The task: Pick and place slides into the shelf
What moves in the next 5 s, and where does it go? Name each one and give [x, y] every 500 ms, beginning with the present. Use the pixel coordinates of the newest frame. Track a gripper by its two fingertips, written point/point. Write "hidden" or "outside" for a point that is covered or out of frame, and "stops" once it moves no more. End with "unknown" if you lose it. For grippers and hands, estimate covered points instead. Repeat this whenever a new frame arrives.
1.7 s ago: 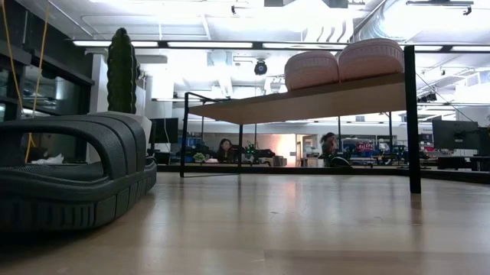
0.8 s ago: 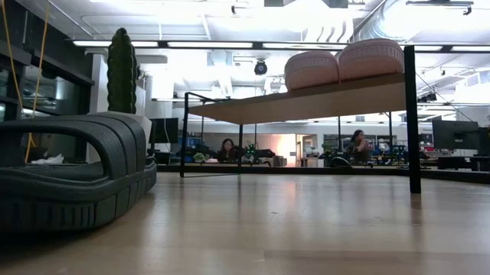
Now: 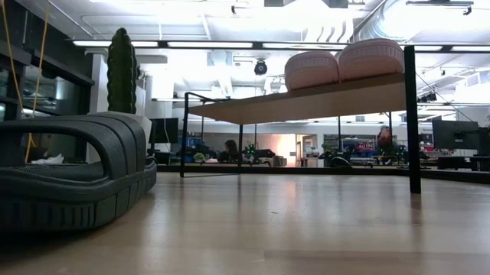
robot's right gripper: outside outside outside outside outside outside outside outside outside outside [301, 16]/[301, 18]

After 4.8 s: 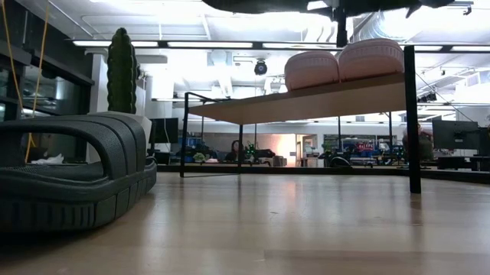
black slide sandal: [269, 2] [267, 26] [265, 51] [265, 64] [267, 69] [269, 74] [269, 76] [267, 79] [267, 80] [268, 79] [263, 79]
wooden shelf with black frame: [300, 112] [300, 112] [300, 112] [301, 111] [302, 111] [303, 111] [303, 111] [303, 111] [304, 111] [312, 110] [312, 110]
pink slide sandal: [371, 60] [371, 60] [371, 60] [372, 60] [374, 60] [375, 59] [376, 59] [376, 59] [377, 59] [387, 57] [386, 57]
robot's right gripper: [300, 2]/[300, 4] [303, 29]/[303, 32] [291, 53]/[291, 55] [288, 65]/[289, 67] [293, 74]/[294, 76] [292, 69]/[293, 71] [294, 74]/[294, 76] [295, 80]/[295, 82] [288, 85]/[289, 87] [298, 84]/[299, 86] [300, 84]/[304, 94]

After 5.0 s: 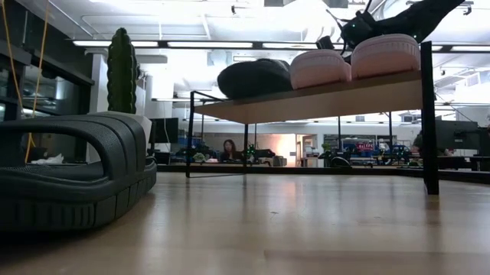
robot's right gripper: [300, 84]/[304, 94] [294, 63]/[297, 77] outside/[291, 6] outside outside outside outside outside outside outside outside

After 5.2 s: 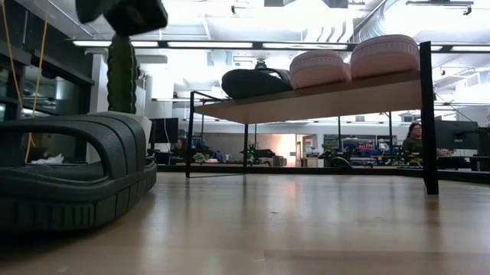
black slide sandal: [70, 173] [70, 173] [70, 173] [70, 173] [70, 173] [70, 173] [69, 174] [68, 175] [65, 175] [64, 175] [58, 166]
robot's left gripper: [91, 6]/outside [46, 46]/outside [49, 97]/[6, 54] [82, 107]/[48, 71] [91, 104]/[57, 67] [63, 121]/[25, 78] [67, 120]/[30, 75] [67, 121]/[31, 75] [62, 113]/[41, 86] [57, 104]/[54, 100] [39, 91]/[38, 90]

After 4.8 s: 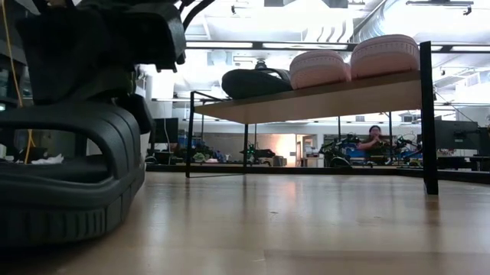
black slide sandal: [64, 174] [51, 153] [70, 61] [91, 17] [126, 6] [172, 2] hidden hidden hidden hidden hidden
robot's left gripper: [50, 98]/[49, 98] [16, 76]/[16, 75] outside outside outside outside outside outside outside outside outside

